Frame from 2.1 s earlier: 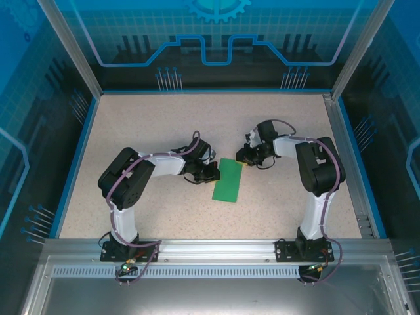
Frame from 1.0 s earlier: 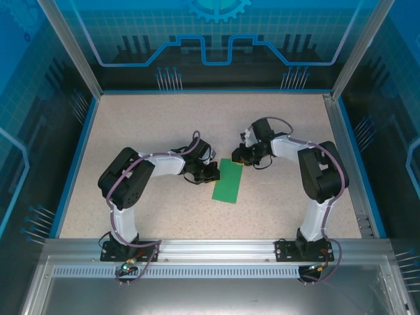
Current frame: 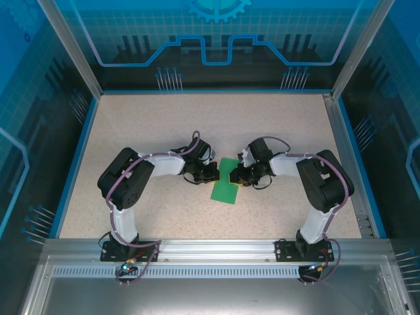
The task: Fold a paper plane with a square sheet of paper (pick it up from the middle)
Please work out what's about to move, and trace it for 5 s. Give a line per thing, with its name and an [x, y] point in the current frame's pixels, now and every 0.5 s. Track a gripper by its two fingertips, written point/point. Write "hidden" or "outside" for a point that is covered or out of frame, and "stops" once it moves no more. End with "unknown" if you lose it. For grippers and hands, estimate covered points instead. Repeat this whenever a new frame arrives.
robot's left gripper: [218, 180]/[218, 180] [218, 180]/[218, 180] [218, 180]/[218, 180] [218, 180]/[218, 180] [218, 180]/[218, 180] [218, 181]/[218, 180] [217, 181]/[217, 181] [214, 182]/[217, 181] [209, 182]/[214, 181] stops
robot's right gripper: [229, 182]/[232, 183] [228, 190]/[231, 191] [226, 195]/[229, 196] [226, 196]/[228, 196] [224, 202]/[226, 202] [220, 200]/[223, 200] [223, 204]/[227, 204] [237, 181]/[242, 182] [236, 175]/[240, 177] [233, 170]/[238, 171] [230, 174]/[234, 175]

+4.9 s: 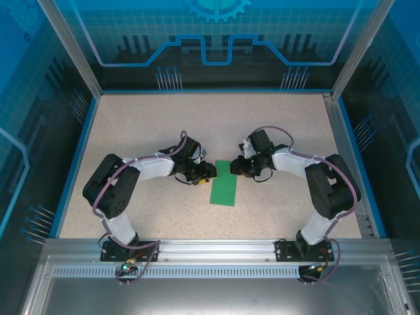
robot's left gripper: [208, 181]/[216, 177] [208, 183]/[216, 180] [209, 182]/[217, 179] [210, 183]/[218, 179] [213, 182]/[221, 179] [214, 183]/[222, 180] [211, 188]/[219, 184] [210, 188]/[218, 184] [210, 191]/[219, 188] stops
robot's right gripper: [230, 172]/[235, 173] [230, 179]/[235, 180] [231, 182]/[236, 184] stops

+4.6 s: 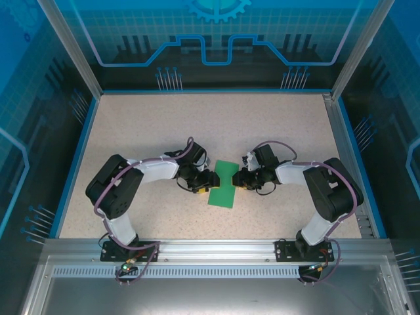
robot's left gripper: [208, 191]/[218, 188] [210, 191]/[220, 188] [213, 189]/[222, 186] [217, 180]/[223, 177] [222, 174]/[222, 174] [219, 172]/[223, 170] [220, 174]/[225, 171] [221, 174]/[225, 172] [222, 173]/[226, 171] [221, 173]/[226, 171] [217, 174]/[223, 171]
robot's right gripper: [232, 184]/[236, 185] [232, 184]/[236, 185] [232, 184]/[236, 185] [235, 183]/[241, 185] [237, 183]/[250, 185] [229, 189]/[243, 185] [216, 201]/[231, 189] [210, 204]/[222, 191] [215, 202]/[224, 193] [219, 199]/[221, 196] [220, 196]/[220, 196]

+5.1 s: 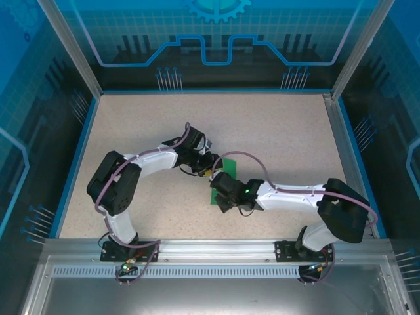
robot's left gripper: [214, 172]/[222, 169] [206, 176]/[216, 172] [208, 177]/[217, 174] [210, 180]/[219, 177] [211, 183]/[219, 180] [212, 183]/[219, 182] [215, 185]/[221, 184] [219, 185]/[223, 183] [221, 184]/[226, 183] stops
robot's right gripper: [222, 196]/[222, 196] [227, 193]/[228, 193] [231, 191]/[232, 191] [231, 188]/[233, 188] stops

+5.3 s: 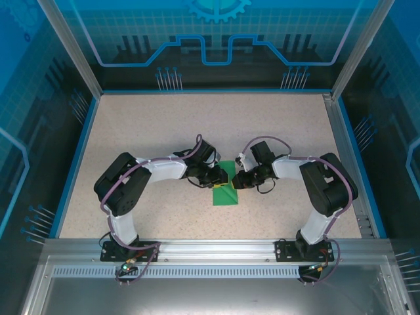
robot's right gripper: [232, 186]/[234, 186] [232, 186]/[234, 186] [232, 186]/[234, 186] [232, 179]/[234, 179] [228, 193]/[229, 193] [229, 197]/[230, 197] [232, 198]/[234, 198] [229, 196]/[232, 196] [229, 195]/[234, 194] [232, 191]/[238, 192] [231, 189]/[234, 190]

